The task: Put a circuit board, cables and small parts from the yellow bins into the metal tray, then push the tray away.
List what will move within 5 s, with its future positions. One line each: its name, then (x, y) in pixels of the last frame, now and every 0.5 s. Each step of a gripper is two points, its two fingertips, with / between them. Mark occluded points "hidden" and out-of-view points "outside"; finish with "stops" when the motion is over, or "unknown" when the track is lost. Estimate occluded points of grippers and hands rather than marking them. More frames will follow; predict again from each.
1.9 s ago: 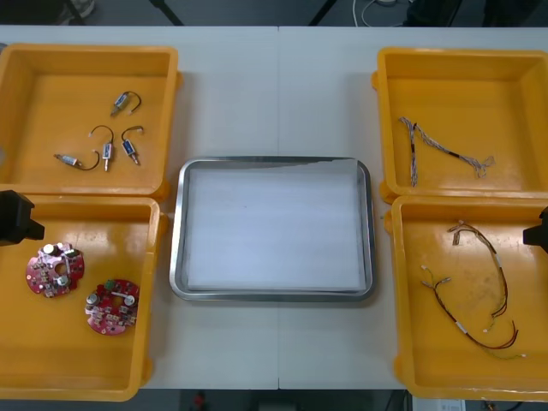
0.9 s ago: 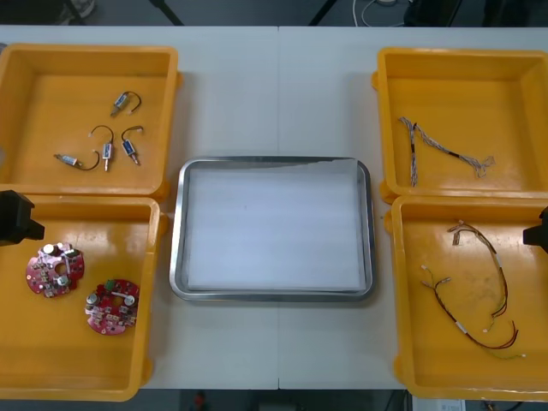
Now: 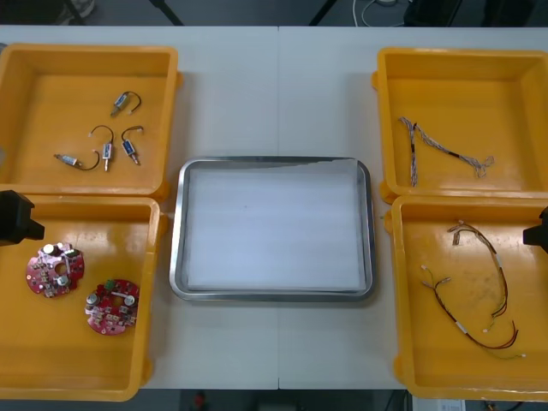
red and black cable: (492, 267) (492, 267) (492, 267) (492, 267) (492, 267) (492, 267) (492, 267) (493, 267) (500, 267) (524, 261) (529, 274)
robot's left gripper: (42, 235)/(9, 240) (42, 235)/(9, 240) (42, 236)/(9, 240) (45, 236)/(12, 241) (59, 251)/(29, 255) (76, 263)/(47, 264) (82, 269)/(54, 269) (83, 279)/(55, 279) (85, 279)/(57, 277) (75, 278)/(67, 278) (69, 284)/(61, 284)
robot's right gripper: (524, 239)/outside (524, 239)/outside (525, 238)/outside (534, 250)/outside (520, 256)/outside (495, 259)/(524, 262) (485, 265)/(513, 268) (485, 269)/(508, 270) (497, 270)/(497, 270) (531, 263)/(532, 263) (538, 273)/(539, 273)

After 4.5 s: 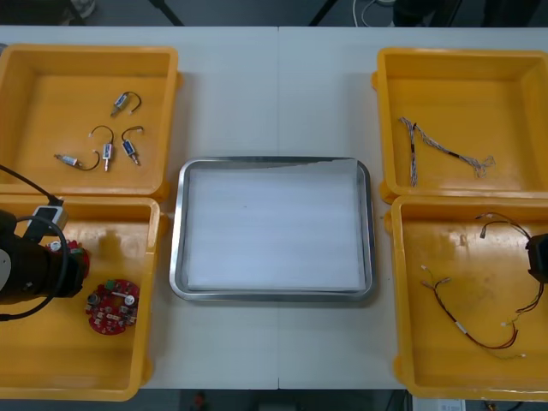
red round circuit board: (62, 268) (56, 273) (21, 264) (51, 232) (101, 216) (149, 223) hidden (211, 254) stops
red and black cable: (524, 261) (529, 274) (524, 255) (514, 251) (509, 248) (509, 248) (509, 248) (509, 248) (509, 248) (498, 250) (438, 245)
robot's left gripper: (75, 278)/(67, 278) (69, 284)/(61, 284) (32, 275)/(23, 275) (28, 239)/(18, 238) (114, 234)/(106, 231) (193, 236)/(185, 234) (220, 255)/(212, 253) (220, 266)/(212, 264) (233, 268)/(207, 260) (226, 263)/(199, 255) (208, 196)/(176, 196)
robot's right gripper: (531, 263)/(532, 263) (538, 273)/(539, 273) (540, 249)/(540, 248) (524, 245)/(524, 245) (525, 241)/(525, 241) (523, 242)/(523, 242) (522, 242)/(523, 242) (522, 242)/(523, 242) (522, 242)/(523, 242) (510, 244)/(511, 244) (453, 232)/(453, 232)

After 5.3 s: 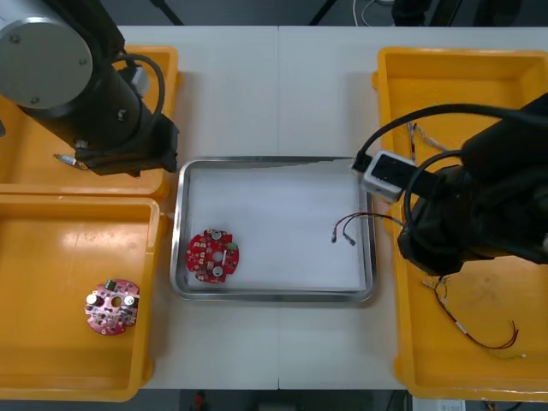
red and black cable: (402, 241) (336, 247) (310, 259) (307, 259) stops
small solenoid with wire: (74, 161) (74, 161) (74, 161) (74, 161) (74, 161) (74, 161) (74, 162) (72, 164) (87, 161) (106, 157) (125, 152)
robot's left gripper: (175, 170)/(144, 175) (112, 142)/(82, 153) (82, 146)/(52, 158) (76, 131)/(51, 148) (72, 138)/(51, 156) (72, 150)/(52, 167) (80, 155)/(61, 172) (75, 162)/(70, 167) (80, 158)/(74, 163) (83, 142)/(75, 146) (130, 147)/(122, 148)
robot's right gripper: (409, 231)/(409, 231) (342, 239)/(342, 239) (309, 250)/(309, 250) (305, 253)/(305, 253) (305, 264)/(304, 236) (324, 249)/(325, 219) (341, 209)/(346, 176) (414, 173)/(430, 142) (458, 156)/(479, 131) (471, 156)/(492, 136) (489, 171)/(502, 150)

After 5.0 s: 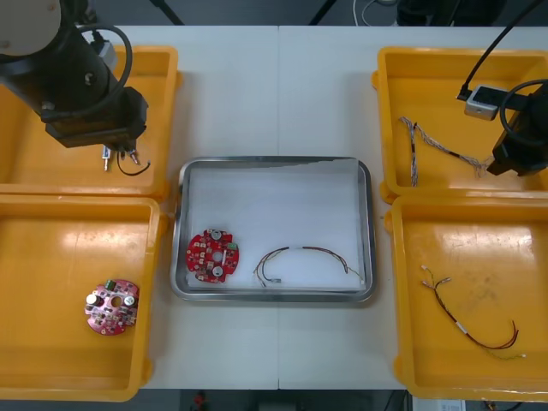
small solenoid with wire: (125, 152) (158, 170) (191, 187) (211, 199) (212, 201) stops
grey twisted cable: (454, 153) (454, 153) (454, 153) (454, 153) (455, 152) (455, 151) (459, 140) (440, 132) (387, 131) (336, 167) (307, 197)
robot's left gripper: (130, 147)/(122, 148) (186, 173)/(177, 173) (213, 187)/(205, 187) (215, 199)/(207, 199) (225, 201)/(198, 200) (222, 192)/(194, 191) (187, 144)/(156, 149) (133, 128)/(104, 127) (126, 126)/(99, 126) (120, 132)/(94, 134) (114, 136)/(89, 139)
robot's right gripper: (489, 171)/(502, 150) (485, 155)/(499, 134) (462, 161)/(476, 143) (451, 169)/(464, 151) (455, 165)/(464, 153) (462, 159)/(463, 159) (474, 146)/(474, 145) (454, 121)/(454, 121) (403, 129)/(403, 129) (348, 171)/(348, 171) (314, 199)/(314, 199)

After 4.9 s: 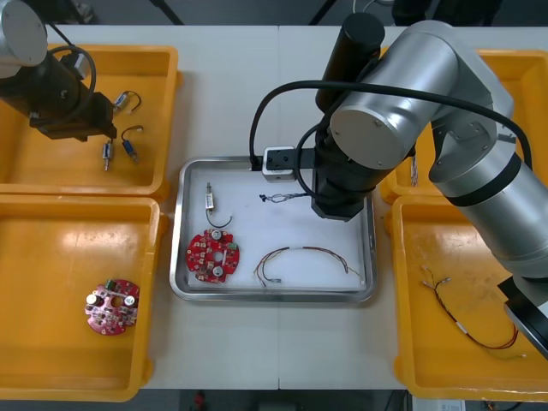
small solenoid with wire: (106, 148) (106, 148) (106, 148) (106, 148) (106, 148) (106, 148) (101, 148) (86, 130) (132, 147) (179, 164) (225, 182)
small solenoid with wire: (129, 145) (129, 145) (129, 145) (131, 145) (125, 143) (122, 154) stops
grey twisted cable: (308, 195) (301, 206) (307, 207) stops
robot's left gripper: (115, 135)/(90, 138) (115, 147)/(90, 150) (119, 145)/(95, 148) (123, 147)/(99, 149) (121, 148)/(97, 150) (117, 157)/(92, 160) (109, 158)/(101, 158) (96, 140)/(88, 141) (112, 130)/(102, 131) (175, 159)/(166, 158) (234, 192)/(225, 192)
robot's right gripper: (321, 197)/(321, 197) (316, 208)/(317, 208) (321, 215)/(322, 195) (331, 216)/(332, 188) (343, 193)/(356, 164) (401, 207)/(424, 186) (477, 206)/(508, 194) (524, 235)/outside (511, 239)/(545, 243) stops

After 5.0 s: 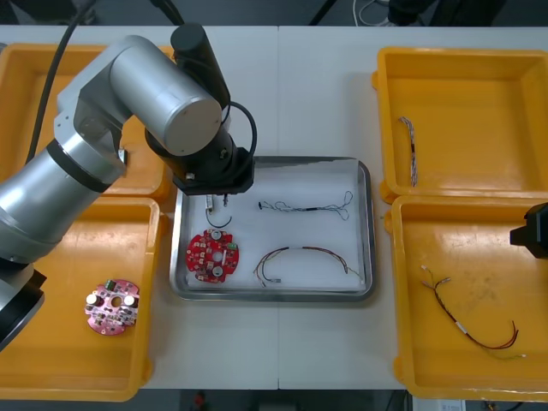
small solenoid with wire: (225, 182) (228, 190) (233, 196) (235, 197) stops
robot's left gripper: (234, 192)/(225, 192) (236, 203)/(228, 203) (243, 205)/(224, 206) (244, 200)/(217, 201) (210, 165)/(180, 168) (124, 144)/(94, 147) (49, 174)/(17, 177) (24, 208)/outside (29, 207)/outside stops
robot's right gripper: (511, 240)/(546, 244) (511, 240)/(546, 244) (511, 240)/(546, 244) (490, 239)/(523, 241) (430, 228)/(459, 220) (362, 254)/(385, 234) (318, 275)/(330, 245) (281, 298)/(285, 267) (278, 319)/(279, 289) (273, 317)/(274, 287) (271, 306)/(271, 296)

